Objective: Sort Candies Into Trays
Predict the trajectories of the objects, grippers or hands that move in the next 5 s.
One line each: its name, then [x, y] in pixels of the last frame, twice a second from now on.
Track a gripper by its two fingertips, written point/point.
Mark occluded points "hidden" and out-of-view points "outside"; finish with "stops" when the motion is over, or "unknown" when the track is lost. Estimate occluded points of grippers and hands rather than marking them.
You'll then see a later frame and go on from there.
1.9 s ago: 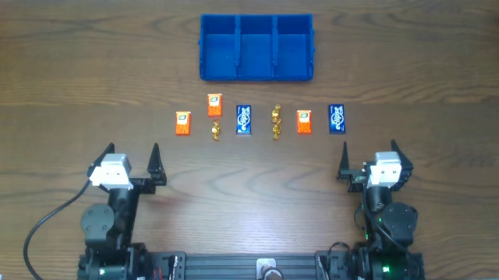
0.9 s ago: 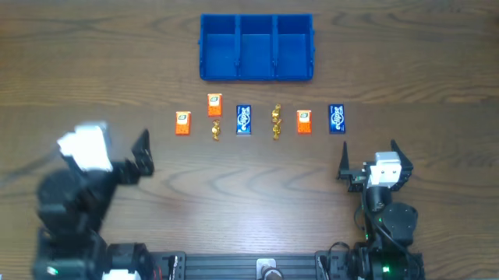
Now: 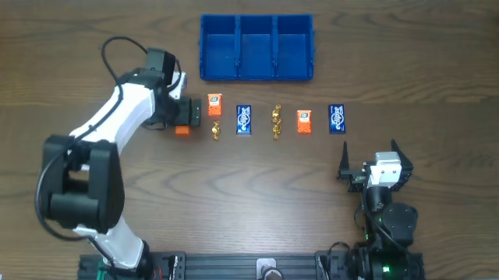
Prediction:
orange Tic Tac box: [182, 123] [182, 123] [181, 124] hidden hidden hidden [219, 62] hidden hidden hidden hidden
robot's left gripper: [171, 110]/[204, 112] [176, 113]/[202, 116] [183, 115]/[194, 115] [212, 10]/[226, 10] [219, 29]/[231, 29] [216, 28]/[228, 27] [210, 34]/[237, 34] [214, 58]/[243, 58] [209, 99]/[233, 98] [213, 103]/[228, 102] [225, 77]/[236, 77]

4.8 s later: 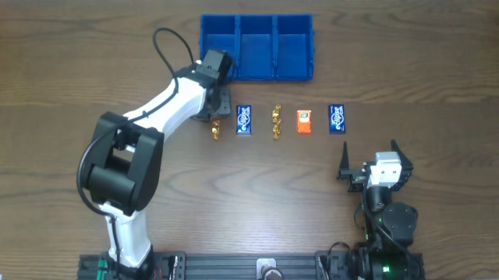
robot's left gripper: [216, 104]/[226, 103] [220, 23]/[232, 23] [210, 32]/[221, 31] [215, 33]/[227, 33] [206, 36]/[241, 36] [250, 24]/[295, 25] [303, 103]/[335, 106] [302, 117]/[330, 118] [300, 119]/[320, 118] [305, 119]/[316, 119] [221, 17]/[236, 13]

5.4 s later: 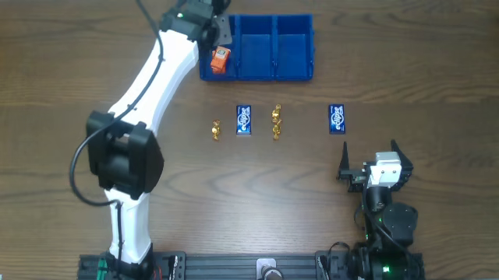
robot's left gripper: [213, 24]/[226, 23] [217, 33]/[232, 33] [193, 1]/[229, 1] [101, 102]/[144, 103] [124, 140]/[164, 145] [122, 137]/[165, 145] stops
robot's right gripper: [348, 140]/[392, 139] [348, 140]/[392, 139] [348, 140]/[392, 139] [348, 140]/[392, 139] [348, 140]/[392, 139] [348, 140]/[392, 139] [348, 140]/[392, 139] [345, 138]/[390, 135] [336, 101]/[378, 98] [321, 120]/[355, 121] [324, 118]/[358, 119]

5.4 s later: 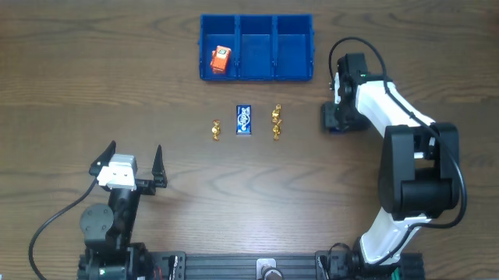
blue Eclipse mint tin: [337, 119] hidden hidden hidden hidden hidden hidden [262, 61] stops
robot's right gripper: [326, 121]/[350, 121] [327, 119]/[337, 119] [271, 23]/[284, 21] [250, 40]/[261, 38] [250, 39]/[261, 38] [240, 44]/[276, 43] [224, 63]/[265, 58] [232, 116]/[266, 115] [232, 121]/[255, 120] [233, 123]/[253, 123] [238, 118]/[249, 118]

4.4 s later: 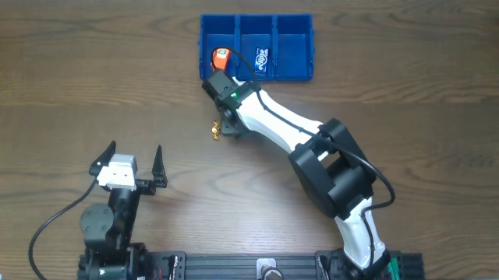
robot's right gripper: [233, 122]/[253, 122] [238, 122]/[248, 122] [247, 46]/[260, 46] [256, 39]/[267, 39] [255, 36]/[267, 37] [249, 37]/[265, 37] [238, 42]/[274, 42] [194, 109]/[230, 100] [201, 123]/[234, 121] [211, 128]/[226, 127] [215, 127]/[219, 127]

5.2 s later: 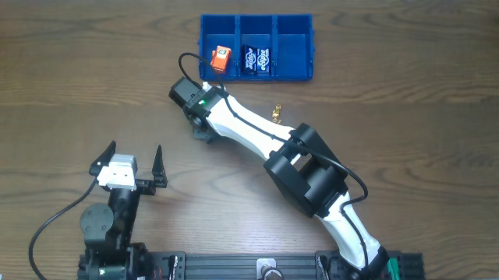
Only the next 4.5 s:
robot's right gripper: [214, 127]/[219, 127] [273, 34]/[278, 35] [292, 39]/[297, 39] [289, 44]/[297, 45] [282, 48]/[321, 50] [259, 117]/[296, 117] [258, 124]/[291, 125] [267, 125]/[284, 127] [273, 127]/[279, 127] [291, 68]/[297, 69]

